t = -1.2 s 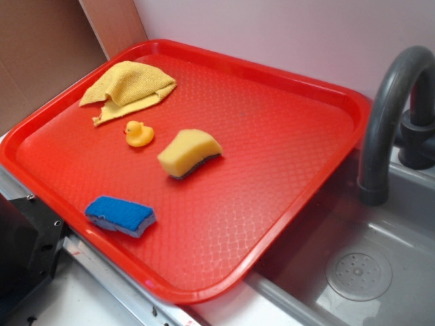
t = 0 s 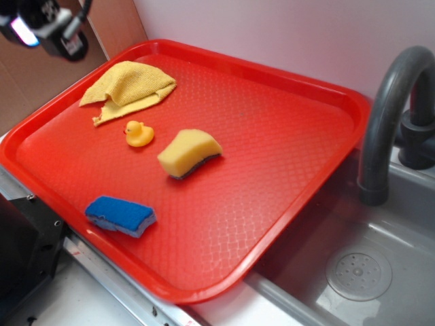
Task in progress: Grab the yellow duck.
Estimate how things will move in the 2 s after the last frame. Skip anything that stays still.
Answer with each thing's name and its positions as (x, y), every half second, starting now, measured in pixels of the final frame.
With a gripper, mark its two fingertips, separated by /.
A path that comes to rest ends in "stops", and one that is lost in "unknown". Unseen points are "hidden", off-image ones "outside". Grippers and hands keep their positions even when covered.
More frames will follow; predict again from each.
robot's right gripper: (41, 41)/(77, 51) (99, 84)/(133, 99) (125, 116)/(155, 135) (127, 129)/(155, 149) (130, 133)/(151, 148)

